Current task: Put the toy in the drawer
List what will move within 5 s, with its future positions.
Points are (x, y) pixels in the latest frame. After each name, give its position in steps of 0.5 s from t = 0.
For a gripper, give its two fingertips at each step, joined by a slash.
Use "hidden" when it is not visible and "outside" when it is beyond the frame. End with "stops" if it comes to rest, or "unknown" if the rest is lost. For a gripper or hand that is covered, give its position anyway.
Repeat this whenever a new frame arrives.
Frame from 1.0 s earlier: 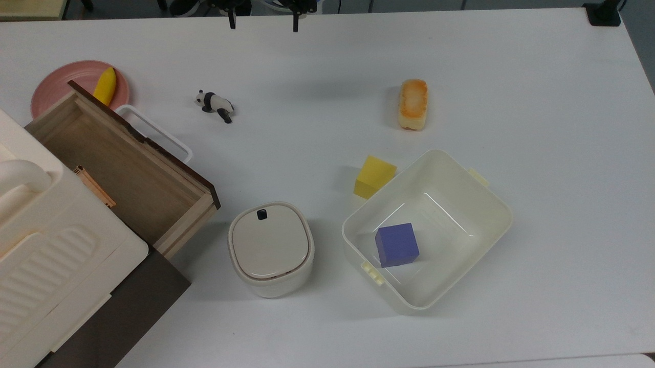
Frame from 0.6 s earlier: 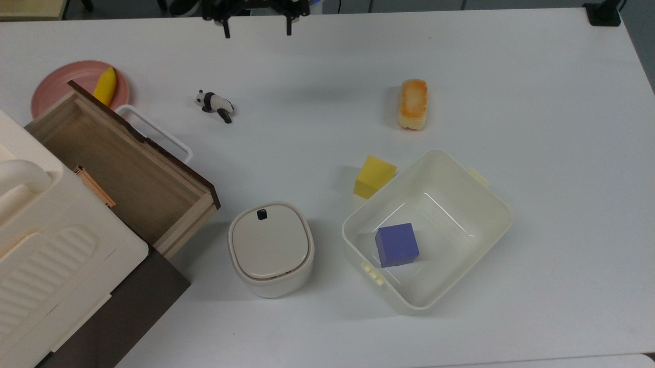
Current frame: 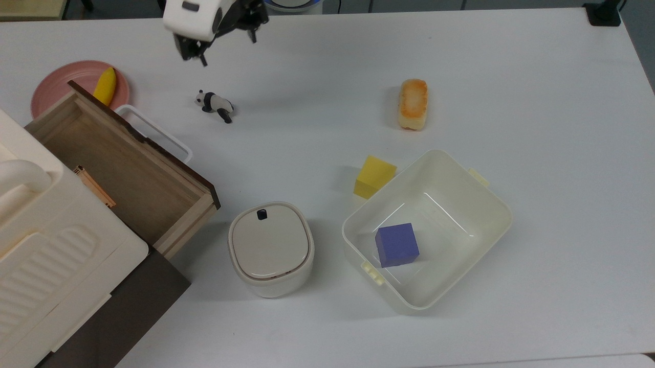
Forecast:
black and white panda toy: (215, 104) (215, 104) (215, 104) (213, 106) (206, 105) (188, 95) (158, 93) (130, 139) (119, 191) stops
gripper: (205, 62)/(250, 42) (189, 99)/(225, 75) (197, 110)/(224, 90) (203, 110)/(218, 97) (198, 107)/(209, 99) (181, 82)/(194, 74) (150, 66)/(167, 60) (107, 106)/(129, 101) (94, 127)/(137, 116) (142, 106)/(192, 86) (176, 64)/(224, 43)

